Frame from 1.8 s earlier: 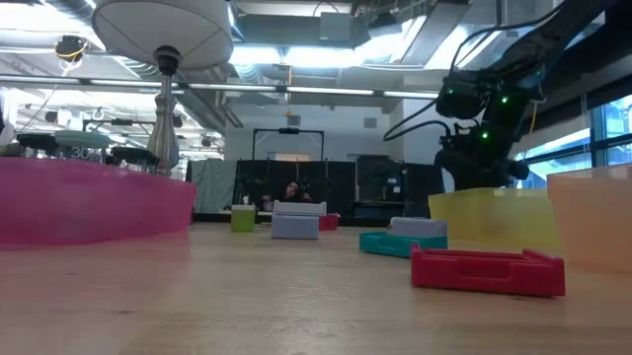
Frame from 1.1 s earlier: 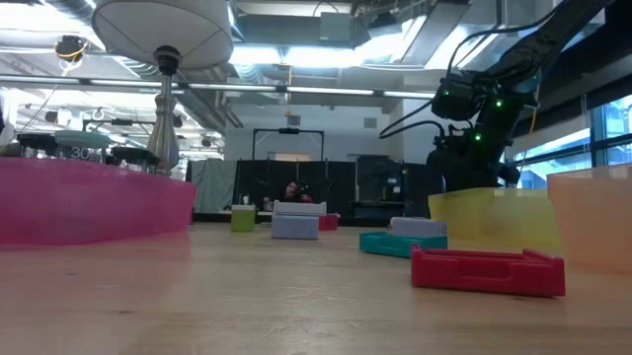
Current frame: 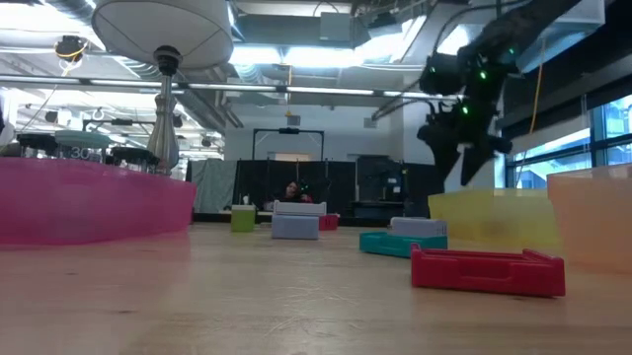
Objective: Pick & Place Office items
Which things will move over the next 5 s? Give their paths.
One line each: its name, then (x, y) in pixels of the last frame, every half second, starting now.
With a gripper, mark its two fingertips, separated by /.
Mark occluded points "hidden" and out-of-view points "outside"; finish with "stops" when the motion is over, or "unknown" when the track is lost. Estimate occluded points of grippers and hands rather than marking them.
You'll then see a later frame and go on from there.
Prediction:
small red box: (321, 222) (321, 222) (321, 222) (321, 222) (321, 222) (321, 222) (321, 222) (321, 222) (326, 196) (370, 147) (438, 154)
robot's left gripper: (231, 0)/outside (234, 1)/outside outside stops
robot's right gripper: (438, 185)/(462, 185) (397, 122)/(419, 132) (339, 109)/(360, 126) (318, 178)/(347, 190) (304, 199)/(333, 204) (305, 217)/(330, 215) (312, 218)/(332, 217) (319, 222)/(334, 218) (325, 210)/(338, 210) (362, 131)/(372, 134) (457, 147)/(472, 152)

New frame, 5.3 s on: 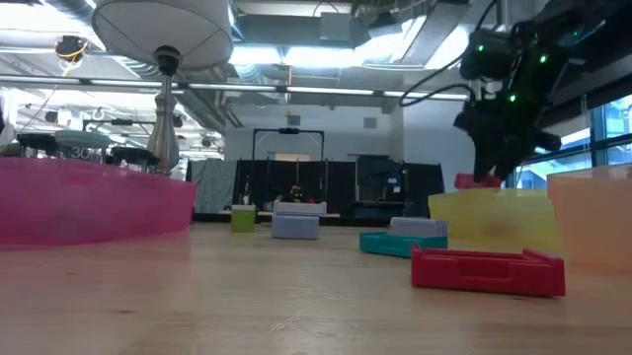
robot's right gripper: (476, 181)/(494, 183) (458, 209)/(477, 210) (454, 214)/(478, 215) (436, 167)/(466, 170) (380, 135)/(409, 148) (384, 205)/(409, 208) (391, 220)/(411, 215) (395, 215)/(413, 207) (401, 232)/(414, 222) (402, 238)/(409, 228) (402, 234)/(407, 227)

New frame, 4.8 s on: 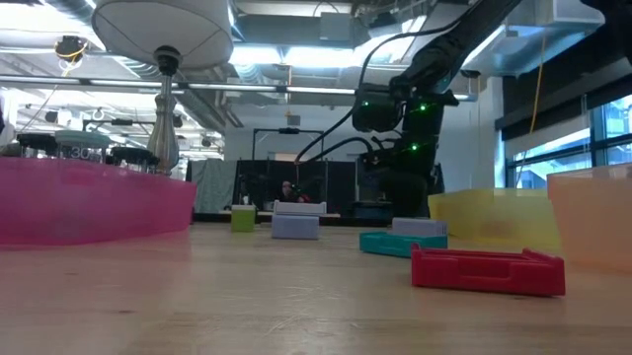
small pale pink item: hidden (393, 199) (409, 142) (492, 171) hidden hidden hidden hidden hidden hidden hidden
robot's right gripper: (403, 237)/(408, 230) (374, 201)/(382, 198) (392, 142)/(400, 146) (469, 170)/(483, 173) (469, 209)/(485, 207) (464, 214)/(481, 211) (448, 175)/(472, 174) (401, 139)/(424, 154) (408, 198)/(427, 203) (412, 227)/(426, 227) (418, 238)/(427, 237)

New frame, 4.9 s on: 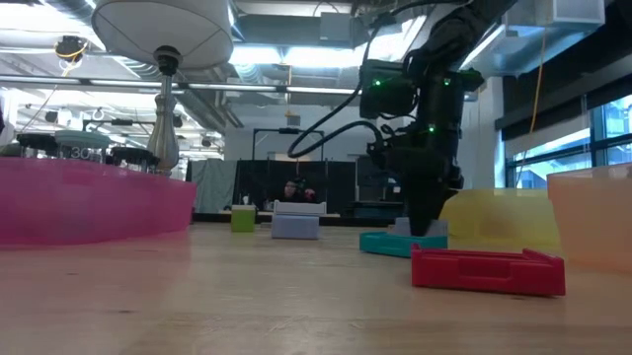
light gray box: (421, 229) (432, 186) (444, 144) (493, 167) hidden hidden hidden hidden hidden hidden hidden
robot's left gripper: outside outside outside outside (241, 3)/outside (242, 4)/outside (242, 5)/outside (242, 5)/outside (263, 57)/(277, 50) (269, 113)/(265, 120) (248, 160)/(248, 162)
robot's right gripper: (416, 238)/(426, 236) (418, 220)/(424, 223) (412, 131)/(418, 138) (490, 170)/(502, 171) (499, 206)/(516, 206) (510, 225)/(527, 223) (508, 231)/(527, 228) (502, 219)/(527, 215) (461, 159)/(482, 157) (452, 149)/(472, 148) (450, 148)/(471, 148)

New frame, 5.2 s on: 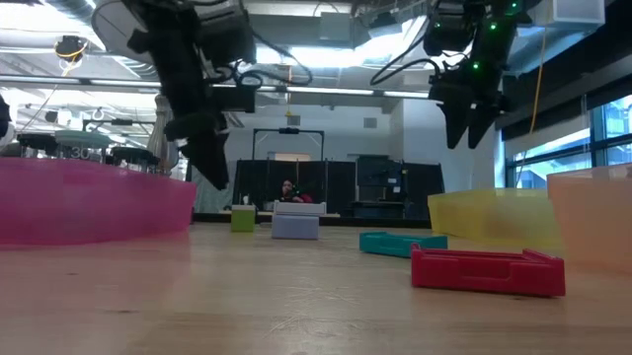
small lime green box: (243, 219) (243, 219) (243, 219) (249, 218) (300, 149) hidden hidden hidden hidden hidden hidden
robot's left gripper: (227, 184)/(224, 189) (253, 190)/(248, 199) (246, 218)/(240, 227) (245, 221)/(244, 227) (291, 174)/(295, 175) (348, 6)/(354, 8) outside outside outside stops
robot's right gripper: (450, 148)/(471, 148) (449, 148)/(471, 148) (449, 148)/(471, 148) (449, 148)/(471, 148) (439, 143)/(461, 150) (380, 42)/(386, 85) outside outside outside outside outside

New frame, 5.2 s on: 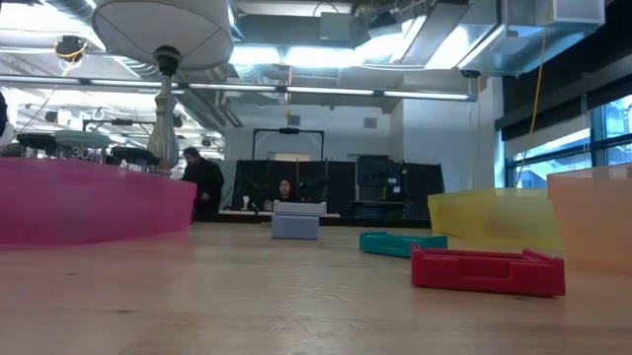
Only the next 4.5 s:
small lime green box: hidden hidden hidden (494, 142) (509, 170) (518, 186) hidden hidden hidden hidden
robot's right gripper: outside outside (404, 70)/(408, 87) (483, 147)/(491, 145) (499, 175)/(507, 171) (500, 199)/(511, 195) (498, 206)/(510, 203) (488, 204)/(502, 202) (481, 202)/(495, 200) (480, 212)/(494, 209)

